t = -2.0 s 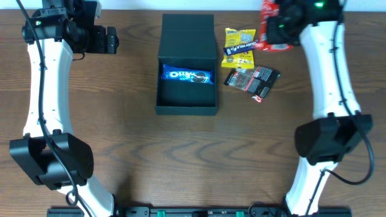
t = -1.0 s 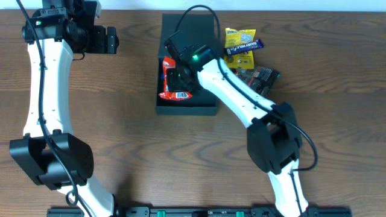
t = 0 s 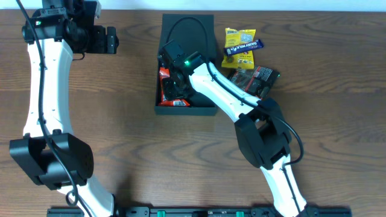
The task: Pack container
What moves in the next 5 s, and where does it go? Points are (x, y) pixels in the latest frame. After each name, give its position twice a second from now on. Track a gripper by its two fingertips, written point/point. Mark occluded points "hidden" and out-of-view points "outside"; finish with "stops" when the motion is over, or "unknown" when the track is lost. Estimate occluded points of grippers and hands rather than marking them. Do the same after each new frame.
Dairy Milk chocolate bar: (243, 48) (243, 48) (243, 48) (243, 48) (243, 48) (243, 48) hidden (243, 48) (246, 52) stops
robot's right gripper: (167, 97)/(177, 96) (172, 82)/(173, 82) (177, 96)/(177, 96) (175, 91)/(175, 91) (172, 89)/(172, 89) (175, 98)/(175, 98) (200, 56)/(200, 56) (238, 25)/(238, 25) (241, 49)/(241, 49) (244, 37)/(244, 37) (235, 31)/(235, 31)

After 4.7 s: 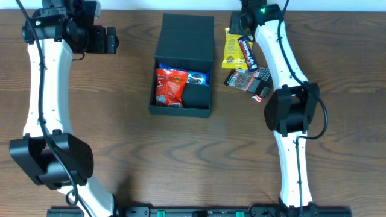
yellow snack bag: (239, 48) (239, 48) (239, 48) (238, 48) (237, 47) (236, 47) (235, 46) (233, 46) (224, 45) (219, 51) (216, 58)
Dairy Milk chocolate bar: (248, 54) (248, 54) (252, 57) (259, 60) stops
robot's right gripper: (240, 25)/(240, 25) (235, 39)/(235, 39) (249, 48)/(249, 48) (254, 53)/(254, 53) (256, 61)/(256, 61) (249, 43)/(263, 49) (238, 25)/(257, 36) (240, 32)/(255, 43) (235, 42)/(235, 42) (244, 28)/(244, 28) (232, 35)/(232, 35)

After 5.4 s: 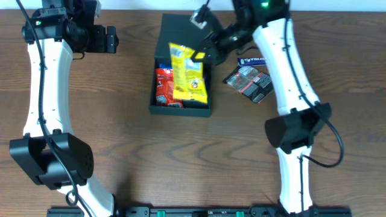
red snack bag: (171, 88) (171, 88) (172, 87) (176, 86) stops
yellow snack bag: (188, 73) (185, 84) (193, 83) (201, 80) stops
robot's right gripper: (191, 59)/(191, 59) (187, 70)/(187, 70) (199, 73)/(204, 72) (201, 61)/(225, 55) (199, 57)/(199, 57) (200, 72)/(200, 72) (205, 65)/(205, 65) stops

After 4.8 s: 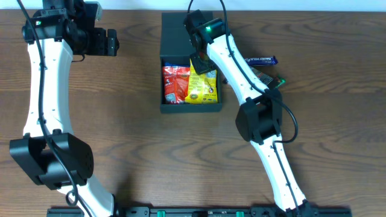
Haribo candy bag: (252, 83) (252, 83) (252, 83) (252, 83) (251, 83) (251, 83) (245, 80) (229, 73) (204, 64) (196, 80) (194, 91)
robot's left gripper: (88, 41)/(118, 43) (88, 42)/(118, 44) (88, 42)/(117, 44) (80, 42)/(109, 43) stops
robot's right gripper: (208, 69)/(208, 69) (221, 42)/(221, 42) (255, 62)/(274, 57) (248, 82)/(273, 72) (239, 92)/(260, 79) (238, 93)/(256, 82) (248, 86)/(248, 86) (234, 61)/(234, 61) (200, 61)/(200, 61) (197, 76)/(197, 76) (194, 87)/(194, 87)

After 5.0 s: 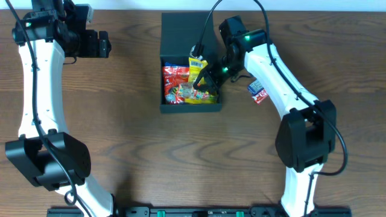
robot's right gripper: (194, 87)/(194, 87) (186, 74)/(205, 62) (198, 70)/(198, 70) (186, 81)/(186, 81) (183, 85)/(183, 85) (182, 83)/(182, 83) (177, 82)/(177, 82) (178, 91)/(178, 91) (202, 76)/(202, 76) (211, 80)/(211, 80) (210, 73)/(210, 73)

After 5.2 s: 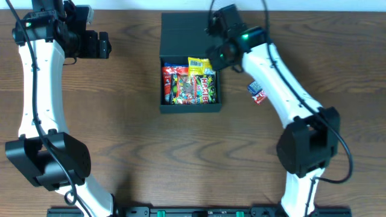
Dairy Milk chocolate bar: hidden (255, 60) (255, 60) (255, 60) (255, 60) (255, 59) (255, 59) (249, 52) (220, 56) (186, 64) (177, 77)
robot's right gripper: (218, 59)/(218, 59) (242, 46)/(270, 42) (253, 48)/(277, 36) (251, 57)/(268, 44) (250, 64)/(264, 53) (250, 67)/(262, 57) (253, 63)/(259, 59) (250, 60)/(254, 58) (233, 39)/(236, 36) (182, 61)/(186, 59) (173, 81)/(177, 81)

